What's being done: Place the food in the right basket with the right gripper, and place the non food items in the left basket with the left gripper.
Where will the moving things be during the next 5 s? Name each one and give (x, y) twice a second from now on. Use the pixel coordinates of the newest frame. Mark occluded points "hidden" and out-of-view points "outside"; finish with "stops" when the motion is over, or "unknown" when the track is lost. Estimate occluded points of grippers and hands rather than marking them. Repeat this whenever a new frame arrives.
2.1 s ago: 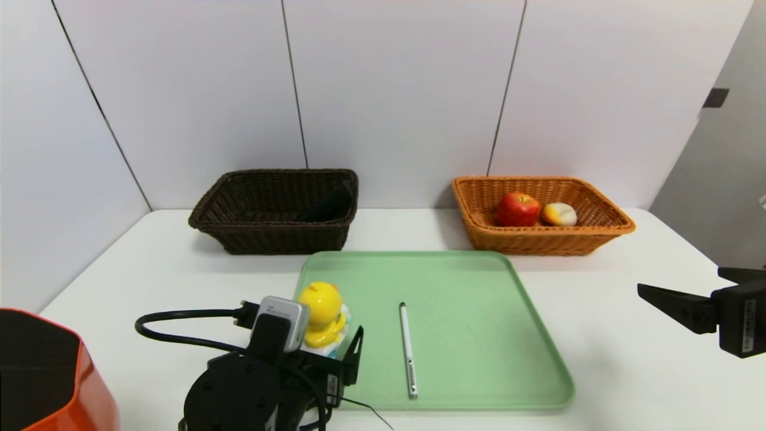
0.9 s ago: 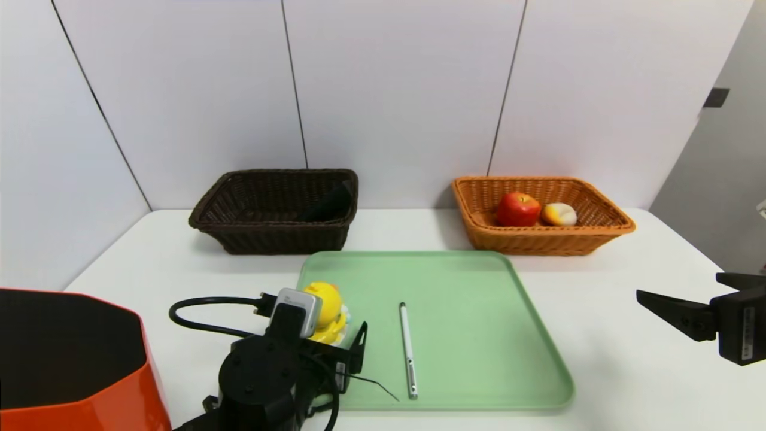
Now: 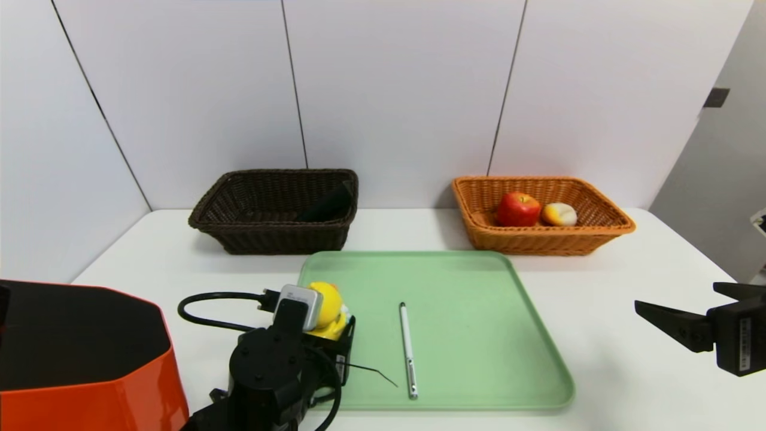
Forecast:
yellow duck toy: (323, 320) (321, 315) (317, 298) (305, 258) (266, 202) (226, 145) (231, 138) (241, 158) (247, 167) (253, 178) (258, 186)
robot's left gripper: (325, 316) (324, 316) (323, 300) (316, 259) (265, 181) (222, 149) (240, 161) (247, 177) (247, 187) (254, 197) (259, 203)
robot's right gripper: (692, 300) (693, 301) (694, 305) (695, 304) (701, 303) (705, 307) (703, 311) (697, 310) (691, 318) stops

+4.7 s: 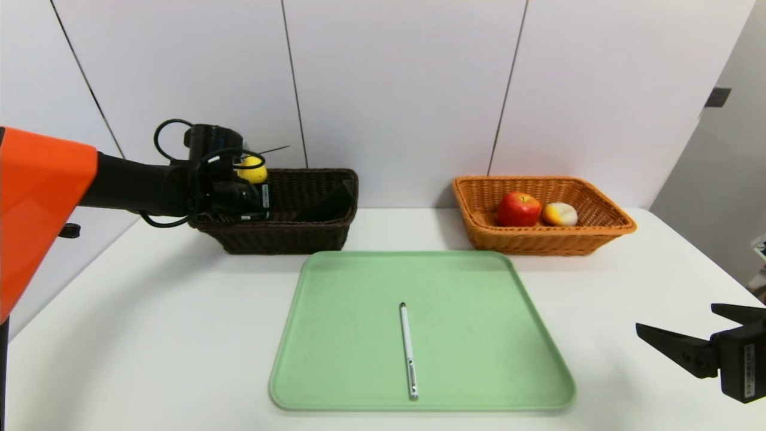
yellow duck toy: (255, 182) (259, 189) (261, 196) (261, 198) hidden hidden hidden hidden hidden hidden (261, 198)
robot's left gripper: (256, 201) (259, 204) (257, 197) (249, 151) (289, 228) (361, 261) (393, 293) (398, 312) (398, 320) stops
robot's right gripper: (692, 322) (693, 322) (693, 321) (694, 328) (694, 333) (695, 336) (694, 354) (696, 354) (697, 357) stops

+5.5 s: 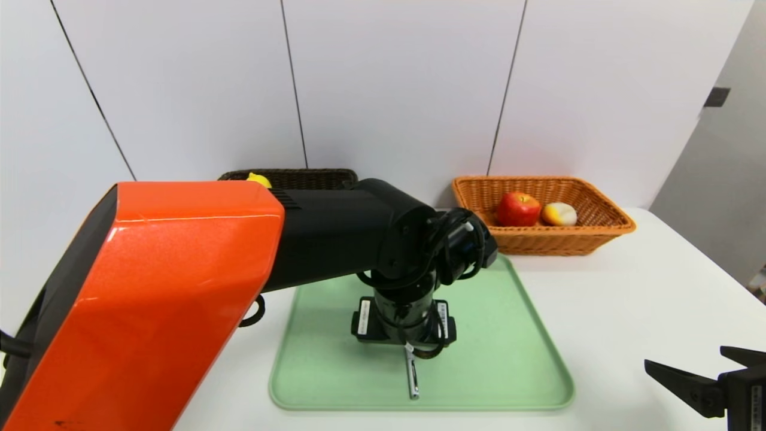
white pen: (409, 350) (413, 350) (401, 349) (402, 337) (405, 289) (360, 247) (315, 205) (281, 176) (288, 190) (288, 205) (285, 221)
robot's left gripper: (399, 328) (396, 330) (395, 331) (394, 322) (402, 258) (332, 135) (262, 130) (271, 162) (280, 180) (284, 188) (280, 177)

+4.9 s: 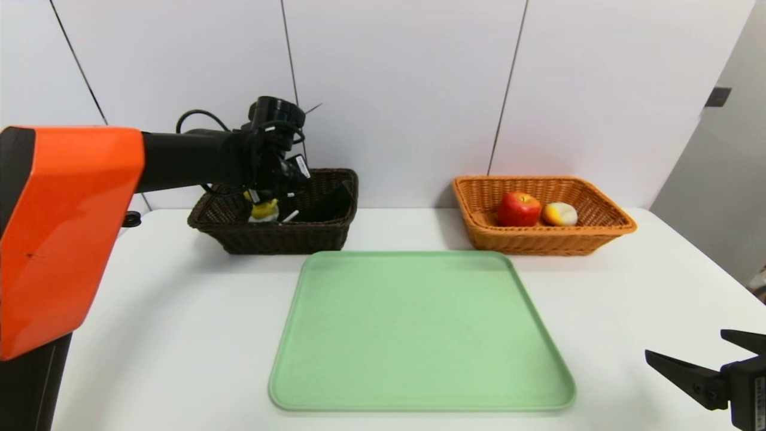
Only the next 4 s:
robot's left gripper: (282, 182) (249, 115) (160, 156) outside outside outside outside outside outside
robot's right gripper: (701, 349) (701, 332) (658, 218) (708, 172) outside outside stops

